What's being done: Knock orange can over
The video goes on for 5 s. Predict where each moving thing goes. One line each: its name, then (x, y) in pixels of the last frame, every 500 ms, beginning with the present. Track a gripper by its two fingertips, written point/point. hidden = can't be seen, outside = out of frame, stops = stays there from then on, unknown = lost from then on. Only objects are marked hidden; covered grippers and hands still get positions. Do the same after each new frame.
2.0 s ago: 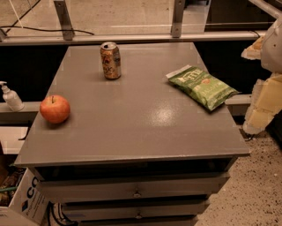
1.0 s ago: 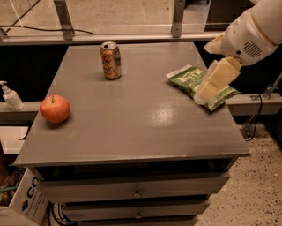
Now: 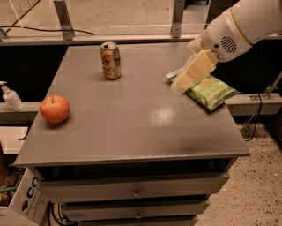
robot gripper: (175, 90)/(188, 46) (159, 89)/(175, 47) (144, 87)/(162, 49) (133, 86)/(153, 49) (131, 85)/(152, 48) (125, 78)/(147, 39) (117, 73)/(139, 34) (111, 69)/(131, 35) (109, 68)/(124, 42) (108, 67)/(118, 49) (107, 64)/(115, 49)

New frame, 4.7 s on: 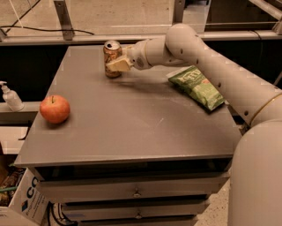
orange can: (113, 59) (113, 55) (112, 51) (120, 50) (143, 57) (158, 70) (164, 79) (163, 80) (162, 82) (154, 87) (153, 88)
robot gripper: (107, 66)/(115, 51) (107, 64)/(115, 48) (108, 61)/(115, 44) (116, 61)/(122, 44) (139, 68)/(145, 51) (155, 81)/(160, 64) (162, 90)/(167, 74) (162, 91)/(166, 75) (162, 93)/(166, 76) (158, 103)/(168, 56) (156, 102)/(169, 50)

